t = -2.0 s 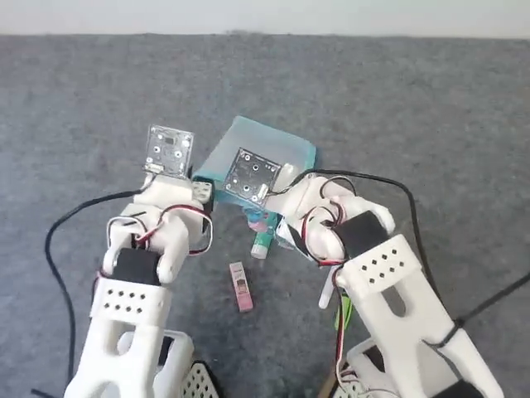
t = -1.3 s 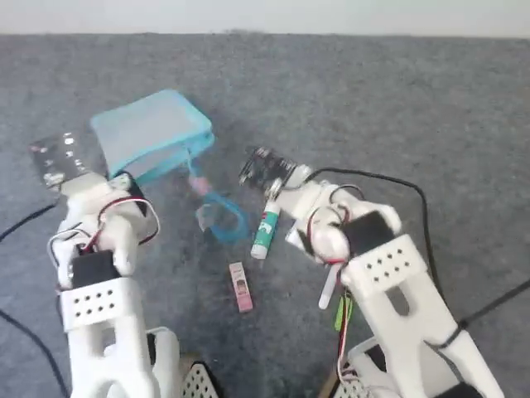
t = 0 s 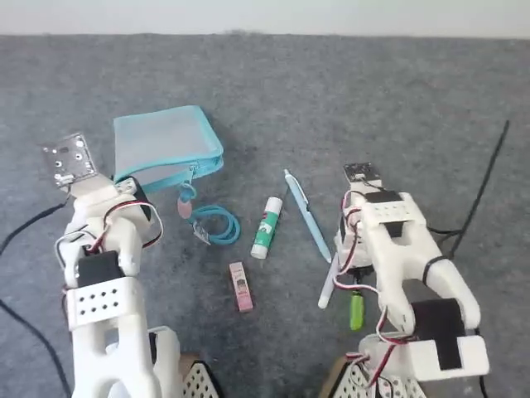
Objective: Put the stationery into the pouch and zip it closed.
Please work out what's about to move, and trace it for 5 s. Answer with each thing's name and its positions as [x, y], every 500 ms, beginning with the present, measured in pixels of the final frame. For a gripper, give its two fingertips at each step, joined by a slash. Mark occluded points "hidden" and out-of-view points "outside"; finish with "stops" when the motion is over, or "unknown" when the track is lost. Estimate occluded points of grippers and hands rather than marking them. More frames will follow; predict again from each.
blue mesh zipper pouch: [166, 149] [175, 146] [236, 156] [241, 158] [237, 158] [236, 157] [237, 154] [239, 154] [245, 155] [247, 157] [242, 158]
green and black pen: [357, 276] [376, 214] [366, 229] [366, 232] [366, 233] [347, 224] [303, 220] [271, 216] [256, 186] [249, 157] [247, 139]
left gripper: [116, 188]/[123, 184] [130, 187]/[137, 184] [183, 191]/[191, 190] [181, 189]/[189, 188] [173, 188]/[181, 187] [173, 188]/[180, 186] [171, 185]/[179, 183] [176, 186]/[183, 185] [188, 189]/[195, 188] [189, 191]/[196, 190] [178, 190]/[186, 189]
right gripper: [351, 245]/[364, 243] [367, 196]/[377, 192] [356, 213]/[366, 209] [356, 219]/[366, 216] [359, 225]/[369, 222] [346, 230]/[356, 226] [304, 232]/[313, 225] [267, 220]/[276, 213] [250, 190]/[260, 182] [262, 166]/[278, 156] [303, 194]/[324, 184]

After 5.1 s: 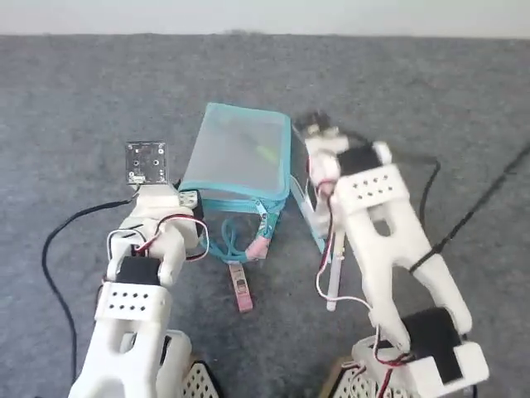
blue mesh zipper pouch: [240, 158] [240, 158] [240, 158] [240, 158] [240, 158] [238, 156] [214, 149] [217, 148] [217, 147] [213, 148] [209, 149]
green and black pen: [247, 138] [247, 138] [247, 138] [247, 138] [247, 138] [246, 137] [221, 128] [223, 128] [222, 127] [219, 128] [216, 129]
cream and white pen: [337, 258] [338, 259] [344, 234] [347, 221] [349, 223] [342, 213] [286, 220] [258, 220] [233, 187] [222, 174] [211, 160]
left gripper: [175, 190]/[182, 188] [175, 190]/[182, 188] [175, 190]/[182, 188] [175, 190]/[182, 188] [175, 190]/[182, 188] [171, 185]/[179, 182] [152, 182]/[160, 179] [157, 181]/[164, 178] [160, 181]/[167, 178] [154, 181]/[161, 179] [148, 181]/[155, 179]
right gripper: [314, 214]/[335, 205] [327, 256]/[344, 250] [336, 232]/[349, 227] [341, 220]/[351, 215] [344, 223]/[354, 219] [341, 223]/[351, 217] [294, 239]/[304, 231] [265, 233]/[274, 225] [234, 197]/[243, 189] [257, 212]/[270, 202] [279, 227]/[297, 215]

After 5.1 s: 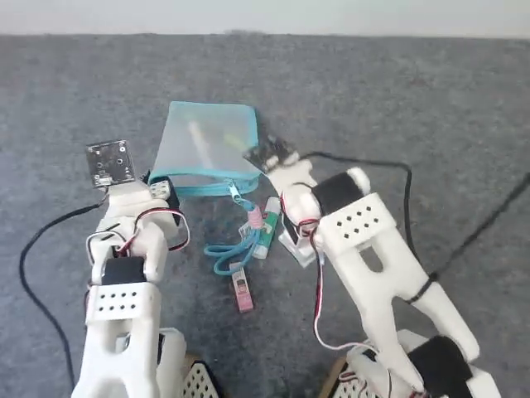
cream and white pen: [209, 158] [210, 155] [210, 154] [211, 153] [212, 151] [213, 149] [215, 146] [215, 143] stops
light blue pen: [307, 218] hidden hidden [314, 204] [288, 211] [262, 217] [245, 211] [273, 217] [283, 213] [263, 202] [242, 190]
right gripper: [283, 230]/[302, 217] [297, 230]/[311, 221] [315, 225]/[325, 220] [318, 221]/[328, 215] [292, 225]/[302, 219] [266, 230]/[275, 222] [252, 223]/[260, 215] [282, 228]/[290, 220] [300, 234]/[309, 223] [274, 219]/[283, 208] [247, 204]/[258, 193]

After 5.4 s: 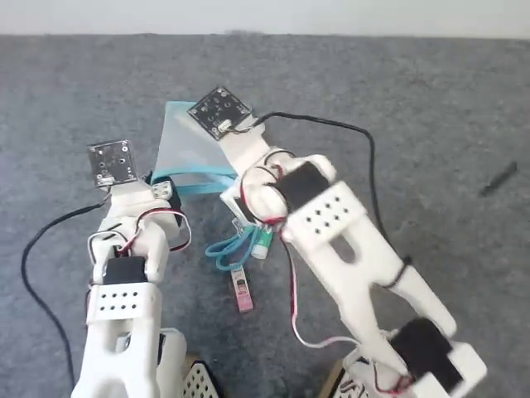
blue mesh zipper pouch: [207, 148] [212, 146] [218, 145] [225, 138] [216, 132] [212, 135] stops
green and black pen: [214, 129] [216, 126] [224, 127] [229, 119] [221, 113] [217, 116] stops
cream and white pen: [212, 141] [215, 137] [223, 136] [230, 131] [222, 124] [218, 126] stops
light blue pen: [225, 181] [224, 171] [219, 156] [212, 142] [202, 134] stops
left gripper: [148, 182]/[156, 179] [156, 181]/[163, 178] [156, 165]/[164, 162] [166, 170]/[173, 166] [157, 166]/[164, 162] [154, 167]/[161, 163] stops
right gripper: [226, 192]/[238, 181] [244, 193]/[258, 177] [290, 199]/[308, 185] [294, 218]/[315, 207] [268, 239]/[289, 226] [250, 244]/[272, 230] [240, 244]/[264, 230] [246, 240]/[270, 226] [253, 231]/[275, 219] [253, 225]/[269, 216] [287, 222]/[304, 214]

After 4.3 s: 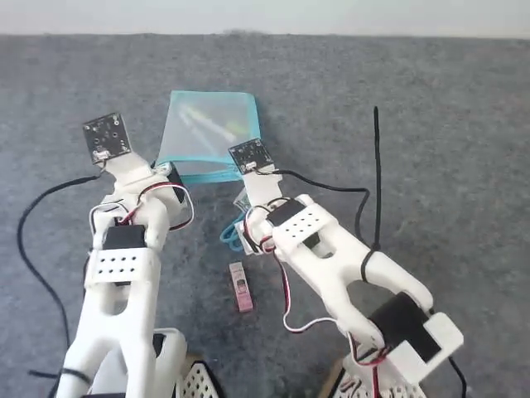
blue mesh zipper pouch: [211, 138] [211, 138] [211, 138] [211, 138] [211, 138] [211, 138] [211, 137] [217, 135] [226, 134] [229, 139] [221, 140]
green and black pen: [215, 119] [215, 119] [215, 119] [215, 119] [215, 119] [215, 119] hidden hidden [222, 114] [227, 118] [224, 120]
cream and white pen: [217, 129] [217, 129] [217, 129] [217, 129] [217, 129] [217, 129] hidden hidden [222, 122] [228, 127] [224, 129]
light blue pen: [200, 138] [200, 138] [201, 135] [202, 133] [202, 133] [202, 133] hidden hidden [212, 130] [216, 135] [212, 136]
green and white glue stick: hidden hidden hidden [313, 202] [275, 205] [238, 207] hidden hidden hidden [217, 137] [205, 130]
left gripper: [153, 170]/[161, 166] [153, 170]/[161, 166] [153, 171]/[161, 167] [153, 172]/[161, 167] [153, 172]/[161, 167] [153, 172]/[161, 167] [155, 172]/[163, 168] [176, 173]/[184, 171] [186, 174]/[193, 172] [180, 175]/[188, 173] [166, 173]/[174, 171]
right gripper: [249, 227]/[269, 216] [273, 223]/[290, 215] [286, 224]/[303, 215] [300, 218]/[316, 209] [274, 216]/[287, 206] [229, 210]/[242, 198] [211, 186]/[224, 174] [220, 166]/[234, 154] [226, 151]/[240, 138] [245, 164]/[265, 152] [268, 228]/[287, 216]

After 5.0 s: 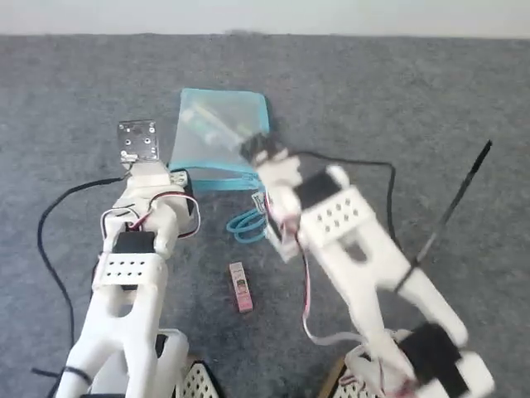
pink eraser: [241, 287] hidden hidden hidden hidden hidden hidden hidden hidden [313, 191] [245, 209]
right gripper: [268, 228]/[287, 216] [232, 293]/[253, 279] [232, 292]/[253, 281] [233, 291]/[250, 282] [247, 280]/[262, 272] [270, 262]/[284, 254] [324, 231]/[339, 225] [338, 227]/[353, 221] [334, 218]/[349, 212] [311, 202]/[325, 194] [244, 220]/[255, 208]

